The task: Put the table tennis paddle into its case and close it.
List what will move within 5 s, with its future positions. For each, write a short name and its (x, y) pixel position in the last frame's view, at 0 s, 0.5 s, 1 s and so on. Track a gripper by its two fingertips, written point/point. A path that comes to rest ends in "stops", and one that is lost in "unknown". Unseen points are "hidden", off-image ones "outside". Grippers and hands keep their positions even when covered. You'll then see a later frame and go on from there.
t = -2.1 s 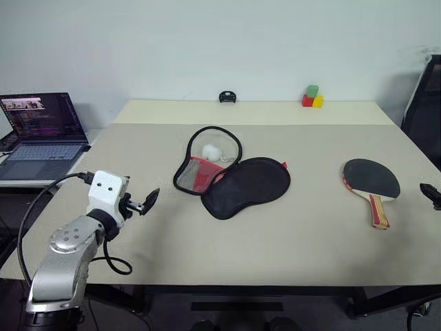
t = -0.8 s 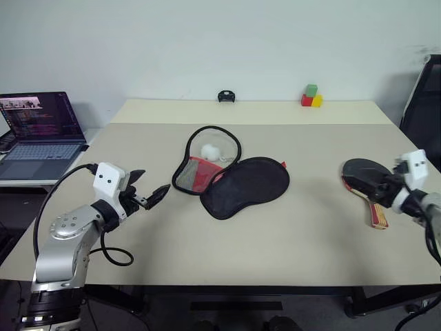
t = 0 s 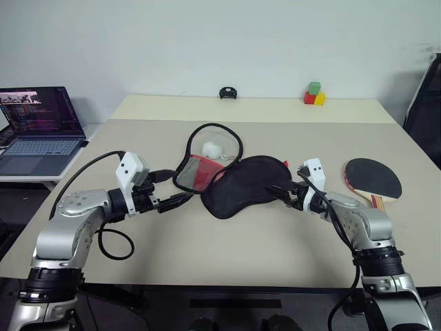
red and black paddle case: (229, 175) (229, 175) (229, 175) (227, 173) (227, 173) (229, 173) (241, 185) (251, 188) (256, 187) stops
white plush zipper charm: (211, 152) (211, 152) (211, 152) (211, 152) (211, 152) (211, 152) (213, 152) (220, 155) (222, 156) stops
left gripper: (194, 194)/(178, 172) (194, 192)/(179, 170) (198, 194)/(183, 172) (199, 194)/(184, 172) (201, 195)/(186, 173) (203, 199)/(188, 177) (220, 214)/(206, 186) (227, 218)/(215, 190) (233, 220)/(223, 192) (237, 222)/(228, 193) (238, 222)/(228, 194)
right gripper: (265, 188)/(279, 182) (269, 178)/(288, 173) (269, 187)/(286, 188) (252, 188)/(263, 191) (243, 194)/(246, 197) (245, 201)/(247, 202) (267, 207)/(269, 209) (285, 206)/(288, 208) (295, 200)/(297, 202) (300, 193)/(302, 195) (301, 194)/(304, 195)

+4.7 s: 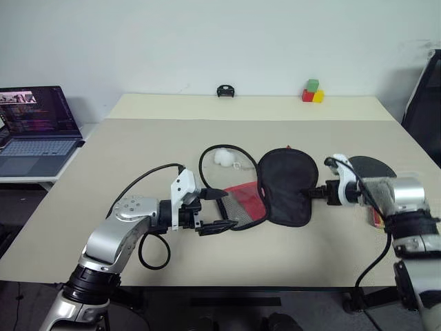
table tennis paddle: (371, 185) (371, 185) (371, 185) (371, 185) (371, 185) (371, 185) (370, 183) (368, 179) (366, 176) (326, 165) (291, 170)
right gripper: (300, 191)/(302, 193) (302, 195)/(305, 196) (305, 194)/(308, 192) (303, 192)/(313, 184) (314, 177)/(333, 168) (347, 182)/(367, 175) (364, 192)/(382, 186) (363, 193)/(379, 188) (363, 194)/(376, 191) (324, 184)/(336, 182) (290, 189)/(301, 187)

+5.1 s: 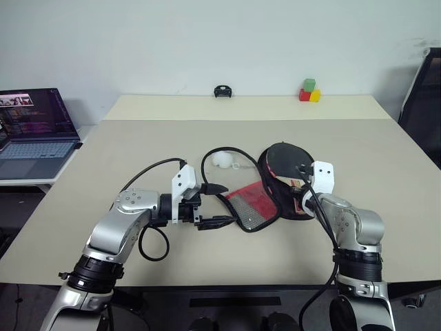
red and black paddle case: (264, 187) (264, 187) (264, 187) (264, 187) (265, 187) (272, 182) (286, 180) (293, 180) (292, 180) (290, 180) (288, 179)
left gripper: (237, 219)/(229, 190) (237, 220)/(228, 191) (230, 213)/(219, 187) (213, 195)/(196, 177) (207, 184)/(190, 172) (236, 183)/(220, 168) (279, 166)/(260, 150) (274, 166)/(256, 148) (255, 167)/(237, 148) (252, 164)/(233, 145) (246, 171)/(228, 151)
right gripper: (289, 191)/(300, 189) (278, 189)/(301, 182) (281, 178)/(305, 168) (286, 168)/(309, 157) (284, 176)/(302, 160) (289, 175)/(307, 159) (300, 175)/(320, 161) (304, 180)/(326, 169) (303, 182)/(325, 177) (301, 186)/(321, 181) (298, 188)/(311, 185)

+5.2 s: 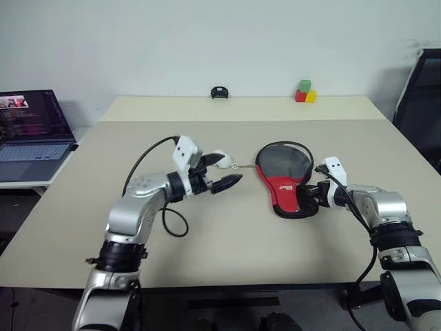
table tennis paddle: (286, 174) (269, 182) (262, 198) (257, 214) (256, 220) (262, 222) (258, 222) stops
red and black paddle case: (287, 179) (269, 188) (262, 205) (257, 222) (256, 230) (263, 231) (259, 231) stops
white plush zipper charm: (222, 159) (218, 159) (221, 165) (224, 172) (227, 175) stops
left gripper: (243, 176)/(225, 156) (226, 223)/(214, 199) (226, 231)/(215, 206) (225, 239)/(217, 213) (225, 242)/(217, 215) (225, 241)/(216, 214) (226, 225)/(214, 201) (227, 203)/(212, 185) (228, 180)/(211, 169) (230, 178)/(215, 169) (232, 179)/(220, 172)
right gripper: (297, 188)/(305, 187) (274, 199)/(278, 199) (267, 217)/(272, 216) (264, 236)/(269, 235) (267, 242)/(279, 240) (287, 236)/(307, 226) (260, 210)/(276, 192) (249, 214)/(265, 197) (239, 218)/(254, 201) stops

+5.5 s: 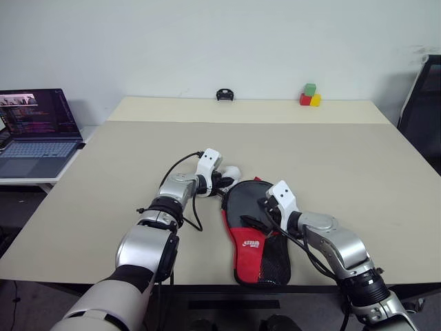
white plush zipper charm: (230, 177) (235, 173) (241, 169) (261, 167) (286, 166) (292, 181) (286, 183) (286, 181) (290, 181) stops
left gripper: (234, 180)/(225, 174) (238, 177)/(231, 171) (245, 172)/(238, 168) (264, 171)/(258, 166) (287, 171)/(283, 164) (294, 188)/(288, 177) (283, 184)/(272, 171) (256, 184)/(244, 170) (248, 200)/(237, 181) (259, 217)/(247, 195) (270, 224)/(259, 199)
right gripper: (240, 217)/(258, 201) (242, 221)/(260, 203) (245, 226)/(264, 206) (244, 231)/(263, 213) (243, 236)/(263, 220) (242, 236)/(261, 221) (240, 234)/(259, 218) (248, 227)/(266, 210) (266, 210)/(284, 195) (283, 193)/(301, 183) (287, 196)/(305, 185)

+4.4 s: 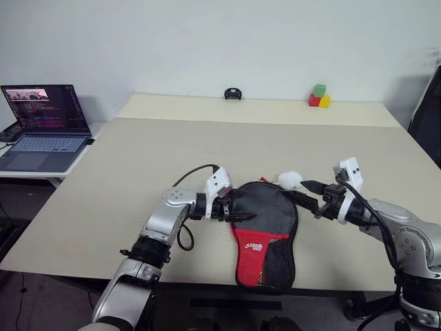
white plush zipper charm: (291, 181) (291, 181) (291, 181) (291, 181) (291, 181) (291, 181) (291, 182) (291, 184) (292, 186) (294, 188) (316, 201)
left gripper: (256, 215)/(245, 194) (269, 222)/(257, 198) (275, 229)/(266, 203) (277, 234)/(273, 205) (278, 235)/(274, 207) (278, 235)/(274, 207) (277, 235)/(273, 208) (277, 235)/(274, 208) (278, 235)/(274, 208) (278, 235)/(275, 208) (282, 237)/(278, 209)
right gripper: (282, 192)/(300, 182) (286, 196)/(305, 185) (288, 196)/(306, 186) (289, 199)/(307, 189) (289, 199)/(307, 189) (289, 194)/(309, 184) (282, 181)/(301, 174) (276, 171)/(294, 167) (279, 178)/(294, 175) (283, 184)/(294, 182) (306, 197)/(316, 196)

